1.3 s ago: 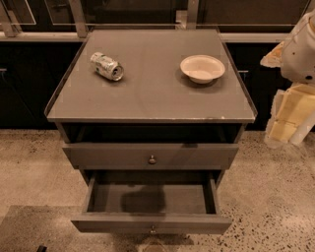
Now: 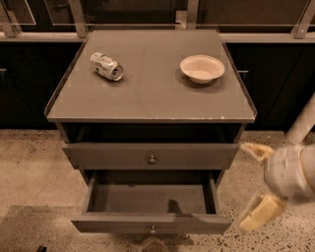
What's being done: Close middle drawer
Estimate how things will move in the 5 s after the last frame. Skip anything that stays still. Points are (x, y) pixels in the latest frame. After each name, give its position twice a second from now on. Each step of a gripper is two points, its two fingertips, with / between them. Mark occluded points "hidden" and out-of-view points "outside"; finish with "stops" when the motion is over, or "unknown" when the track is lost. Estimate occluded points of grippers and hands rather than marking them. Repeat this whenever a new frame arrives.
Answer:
gray drawer with metal knob: (152, 201) (152, 201) (152, 201) (152, 201) (152, 201) (152, 201) (152, 201) (152, 201) (152, 198) (153, 191) (153, 186)
robot gripper: (241, 146)/(242, 227) (223, 194)/(224, 246) (211, 220)/(209, 250) (204, 229)/(199, 249) (199, 228)/(197, 238) (196, 226)/(196, 230) (197, 222)/(196, 225) (191, 226)/(190, 229) (186, 223)/(185, 226) (183, 218)/(182, 221) (181, 206)/(180, 209)

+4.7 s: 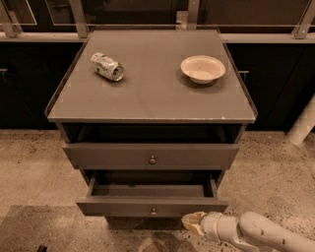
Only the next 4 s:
gray drawer with metal knob: (153, 188) (153, 184) (153, 178) (153, 174) stops
robot gripper: (183, 218)/(182, 221) (180, 202)/(179, 206) (178, 191)/(177, 195) (178, 185)/(177, 189) (177, 183)/(176, 187) (183, 191)/(182, 194) (184, 196)/(183, 199) (185, 197)/(181, 204) (188, 191)/(176, 210)

